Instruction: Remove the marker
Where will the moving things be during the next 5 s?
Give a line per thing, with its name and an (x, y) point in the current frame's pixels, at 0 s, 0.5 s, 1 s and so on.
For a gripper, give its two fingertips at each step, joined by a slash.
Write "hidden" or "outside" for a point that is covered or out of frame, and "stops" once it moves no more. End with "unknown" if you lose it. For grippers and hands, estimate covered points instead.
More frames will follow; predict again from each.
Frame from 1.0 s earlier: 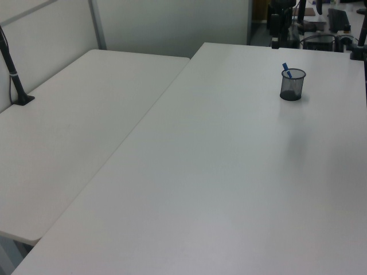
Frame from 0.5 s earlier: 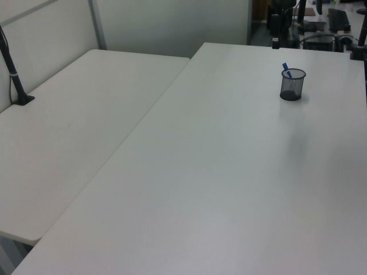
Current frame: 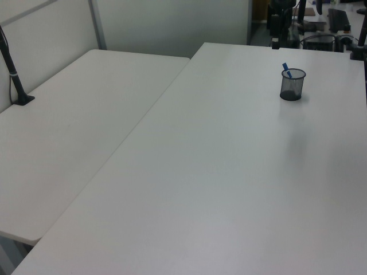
blue and white marker: (291, 79) (291, 79) (291, 79) (291, 79) (291, 79) (291, 79) (291, 79) (291, 79) (292, 79) (291, 73) (290, 57)
gripper: (283, 41)/(275, 49) (285, 39)/(277, 48) (288, 36)/(279, 46) (289, 44)/(282, 55) (282, 55)/(276, 65) (284, 58)/(279, 67) (287, 62)/(283, 70) (284, 67)/(280, 73) (283, 68)/(281, 71) (283, 62)/(281, 65) (281, 42)/(279, 44)

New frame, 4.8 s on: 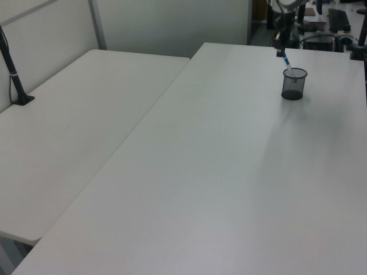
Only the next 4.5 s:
blue and white marker: (290, 67) (291, 48) (289, 65) (288, 93) (280, 115) (271, 127) (264, 136) stops
gripper: (281, 54)/(279, 56) (284, 32)/(282, 34) (278, 52)/(277, 53) (274, 81)/(273, 83) (265, 103)/(264, 106) (259, 113)/(258, 116) (258, 110)/(255, 117) (257, 92)/(250, 101) (282, 45)/(273, 53) (288, 38)/(279, 46)

